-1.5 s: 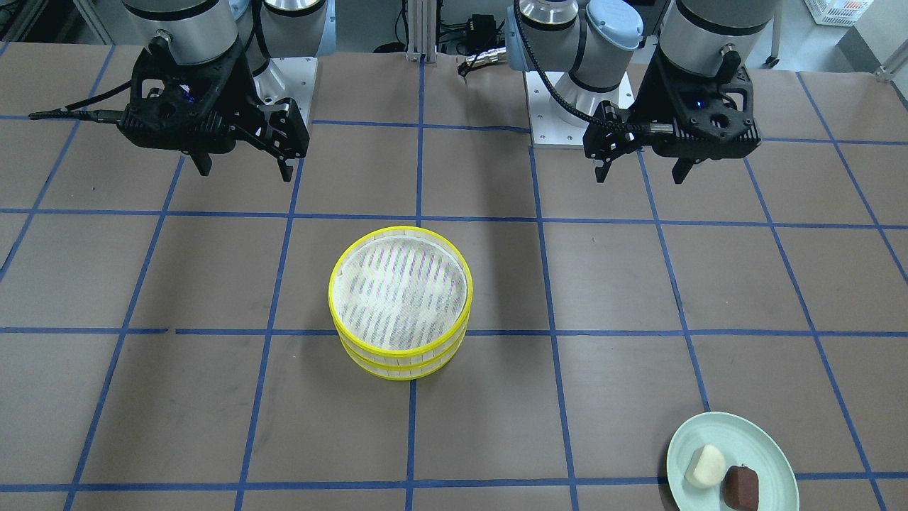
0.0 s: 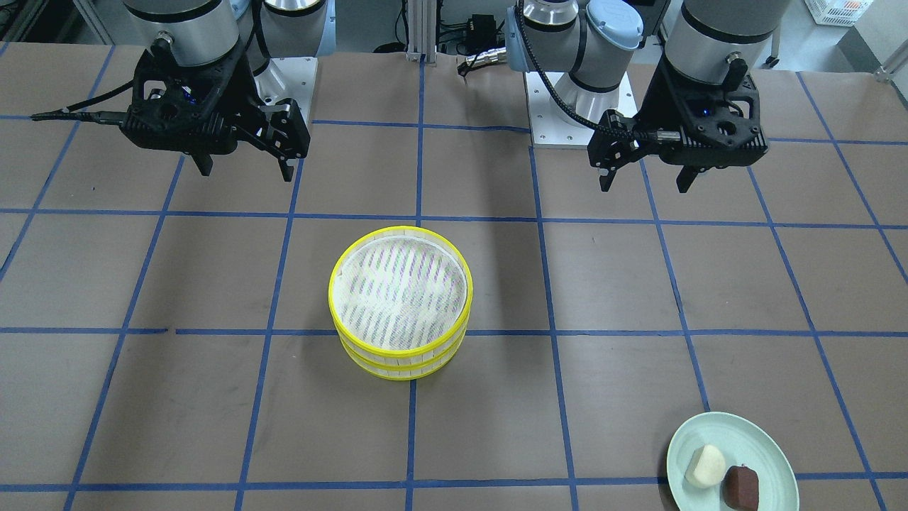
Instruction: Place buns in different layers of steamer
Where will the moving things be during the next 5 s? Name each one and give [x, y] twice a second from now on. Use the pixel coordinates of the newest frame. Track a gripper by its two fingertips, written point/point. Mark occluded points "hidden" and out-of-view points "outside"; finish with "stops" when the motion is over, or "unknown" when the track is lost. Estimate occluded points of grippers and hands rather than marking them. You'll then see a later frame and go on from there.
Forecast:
yellow-rimmed steamer layer: [400, 298] [400, 298] [400, 298] [400, 298] [400, 298] [400, 298] [403, 299] [406, 301] [355, 256] [305, 217] [267, 199]
robot's left gripper: [676, 190]/[606, 189] [705, 204]/[637, 207] [735, 283]/[672, 290] [743, 366]/[678, 365] [750, 419]/[689, 404] [739, 448]/[693, 428] [724, 466]/[688, 447] [725, 479]/[690, 460] [720, 482]/[688, 464] [707, 474]/[702, 471] [722, 474]/[718, 472]
robot's right gripper: [288, 178]/[213, 172] [288, 178]/[213, 172] [297, 187]/[224, 182] [318, 249]/[252, 245] [337, 285]/[282, 284] [344, 300]/[292, 299] [344, 302]/[319, 302] [335, 295]/[330, 295] [305, 247]/[298, 247] [212, 205]/[205, 205] [186, 189]/[179, 189]

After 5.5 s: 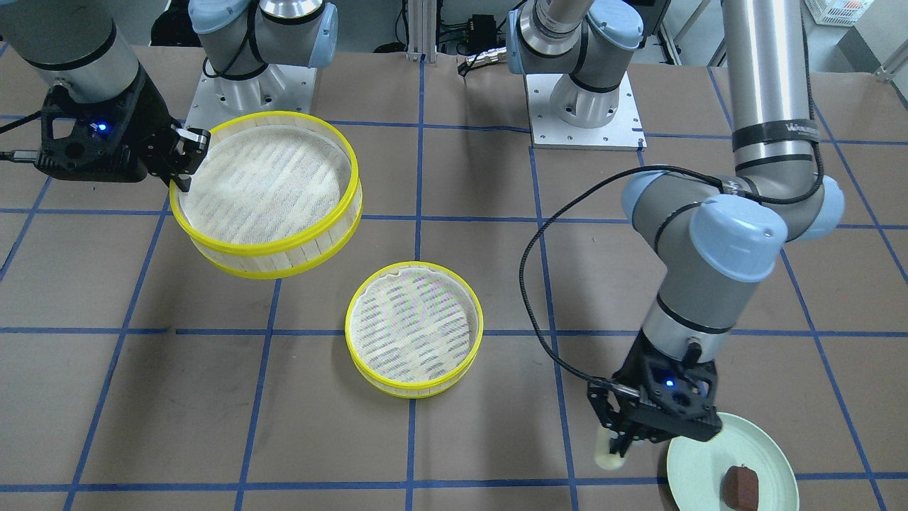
yellow-rimmed steamer layer: [267, 194] [266, 194] [265, 193] [271, 207] [278, 227] [285, 246] [324, 268] [380, 290] [413, 306] [415, 310] [416, 314]
white bun: [610, 449] hidden hidden hidden hidden [431, 352] hidden hidden hidden hidden hidden
robot's left gripper: [616, 451]/[613, 450] [485, 397]/[482, 396] [433, 355]/[430, 354] [449, 344]/[420, 334] [510, 348]/[453, 335] [597, 373]/[536, 364] [696, 395]/[633, 387] [777, 412]/[713, 400] [790, 453]/[731, 436] [776, 486]/[720, 465] [760, 494]/[717, 477]
robot's right gripper: [186, 186]/[179, 186] [184, 185]/[177, 184] [186, 183]/[179, 183] [186, 183]/[179, 183] [185, 184]/[179, 184] [196, 216]/[190, 216] [271, 277]/[265, 277] [334, 293]/[328, 293] [344, 296]/[339, 296] [341, 303]/[336, 303] [344, 307]/[339, 307]

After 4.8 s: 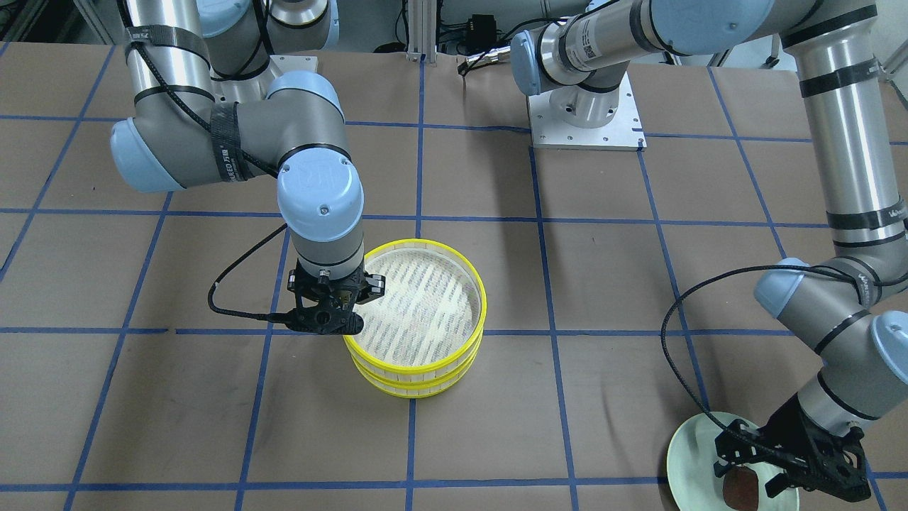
brown bun: [741, 487] [741, 489] [759, 491] [726, 475] [674, 453] [603, 415] [513, 363] [423, 311] [421, 306] [414, 312] [409, 316]
robot's left gripper: [766, 492]/[718, 474] [753, 494]/[722, 482] [759, 490]/[748, 486] [769, 476]/[758, 473] [717, 454]/[708, 452] [578, 407]/[569, 405] [457, 337]/[449, 335] [426, 308]/[415, 305] [465, 311]/[413, 299] [518, 295]/[455, 286] [606, 261]/[539, 259]
robot's right gripper: [344, 305]/[338, 305] [344, 312]/[339, 312] [345, 313]/[339, 312] [351, 296]/[315, 294] [324, 199]/[252, 193] [279, 168]/[202, 157] [279, 138]/[205, 126] [280, 145]/[206, 133] [281, 159]/[206, 151] stops

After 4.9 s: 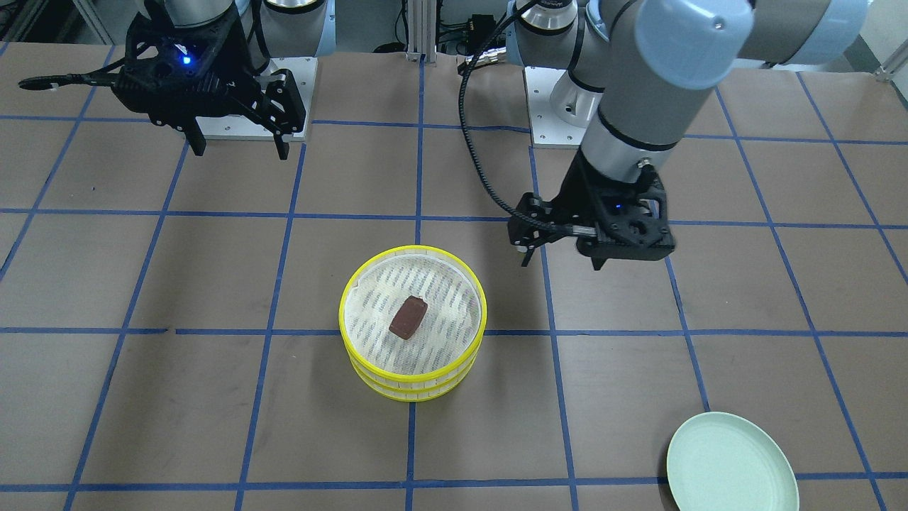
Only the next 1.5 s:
robot's left gripper: [587, 267]/[522, 263] [682, 218]/[614, 220] [705, 182]/[636, 185] [702, 176]/[634, 180]

